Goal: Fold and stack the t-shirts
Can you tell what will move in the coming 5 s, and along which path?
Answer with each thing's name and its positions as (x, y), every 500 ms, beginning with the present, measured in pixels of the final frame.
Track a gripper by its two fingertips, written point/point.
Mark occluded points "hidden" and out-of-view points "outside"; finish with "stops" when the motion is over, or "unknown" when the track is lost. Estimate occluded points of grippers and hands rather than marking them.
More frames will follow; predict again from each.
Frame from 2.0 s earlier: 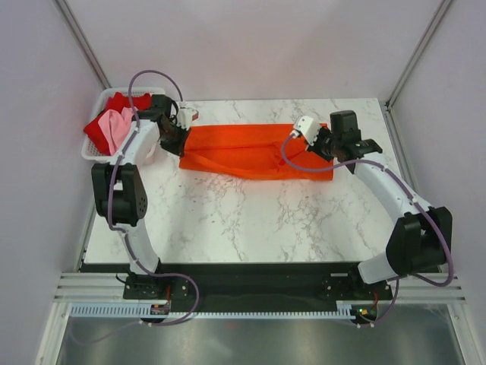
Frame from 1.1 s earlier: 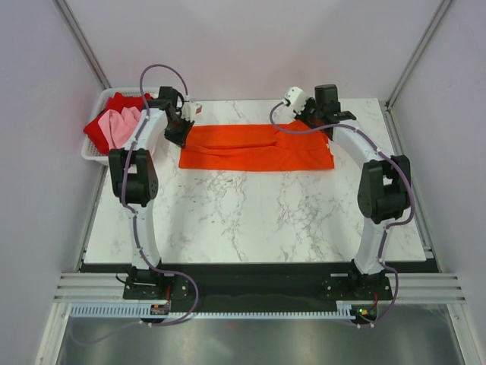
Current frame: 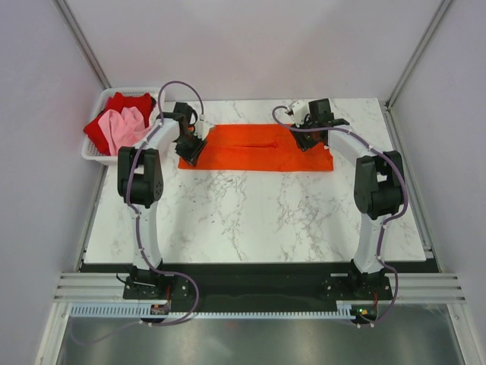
orange t-shirt: (257, 148) (256, 149) (253, 154) (248, 168) (245, 170) (245, 175) (245, 177) (246, 177) (253, 176) (258, 174) (258, 174)
robot's left gripper: (191, 163)/(195, 166) (187, 168)/(192, 172) (190, 179)/(191, 180) (198, 219)/(198, 219) (217, 216)/(217, 216) (267, 214)/(268, 218) (248, 223)/(249, 227) (248, 227)/(250, 231) (266, 223)/(268, 227) (266, 213)/(268, 219) (213, 178)/(226, 180)
robot's right gripper: (298, 147)/(305, 141) (297, 148)/(304, 143) (297, 149)/(305, 143) (298, 154)/(306, 148) (289, 138)/(296, 132) (273, 126)/(282, 117) (282, 117)/(294, 108) (277, 136)/(288, 129) (273, 129)/(285, 120) (276, 129)/(288, 121) (288, 139)/(304, 135)

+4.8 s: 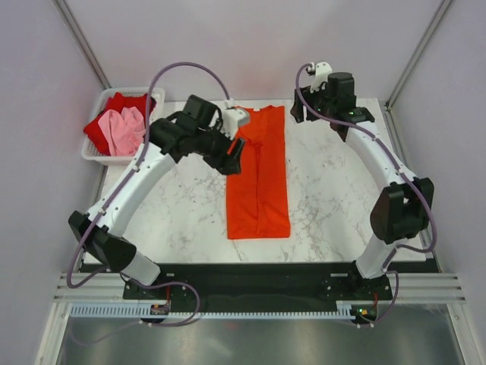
orange t-shirt: (258, 174) (258, 174) (258, 174) (258, 174) (258, 174) (258, 174) (258, 172) (258, 161) (258, 147) stops
robot's left gripper: (229, 163)/(241, 173) (210, 211)/(222, 206) (216, 232)/(224, 228) (222, 230)/(228, 227) (228, 229)/(233, 227) (228, 231)/(234, 229) (229, 234)/(229, 234) (234, 199)/(234, 199) (235, 158)/(235, 158) (232, 150)/(237, 149) (216, 181)/(230, 178)
robot's right gripper: (291, 113)/(307, 107) (292, 196)/(306, 199) (290, 229)/(302, 234) (279, 224)/(290, 228) (279, 228)/(289, 233) (279, 229)/(289, 233) (280, 230)/(285, 232) (283, 196)/(283, 196) (277, 155)/(277, 155) (273, 145)/(278, 146) (298, 172)/(307, 175)

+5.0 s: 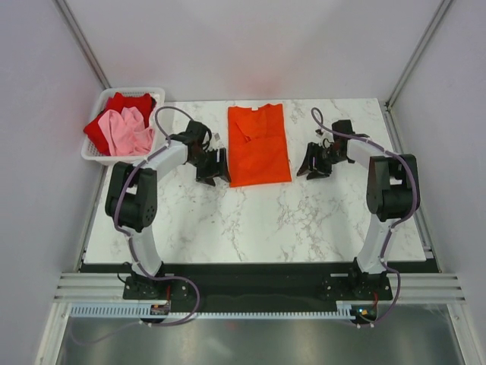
orange t-shirt: (258, 145) (258, 145) (257, 145) (259, 147) (265, 154) (265, 151) (264, 140) (264, 142) (265, 142) (267, 143) (278, 141)
robot's left gripper: (216, 184)/(231, 181) (222, 190)/(236, 186) (230, 188)/(234, 186) (232, 187)/(232, 187) (234, 172)/(234, 172) (238, 148)/(238, 148) (233, 111)/(247, 112) (244, 135)/(247, 135) (247, 150)/(249, 150) (252, 161)/(254, 161) (251, 159)/(253, 159)
robot's right gripper: (297, 174)/(306, 177) (289, 174)/(296, 178) (282, 176)/(288, 180) (287, 184)/(287, 184) (295, 186)/(295, 186) (296, 155)/(296, 155) (287, 116)/(296, 118) (290, 144)/(301, 146) (286, 146)/(296, 150) (282, 144)/(288, 147) (293, 142)/(293, 142)

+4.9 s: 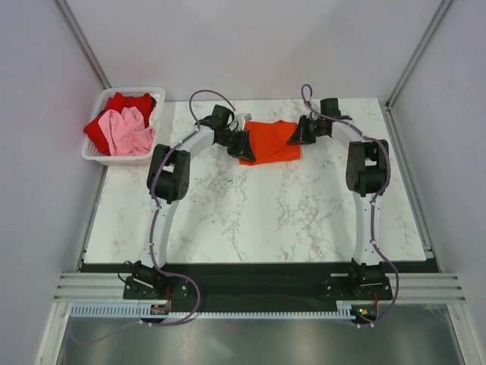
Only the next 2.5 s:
orange t-shirt: (271, 142) (320, 132) (343, 120) (355, 116) stops
robot's left gripper: (252, 160)/(254, 160) (242, 147)/(245, 147) (242, 154)/(245, 155) (248, 160)/(251, 161) (254, 163)/(257, 164) (236, 145)/(254, 153)
robot's right gripper: (289, 143)/(289, 143) (339, 133)/(339, 133) (364, 124)/(364, 124) (380, 119)/(380, 119) (377, 112)/(387, 112) (359, 108)/(384, 108)

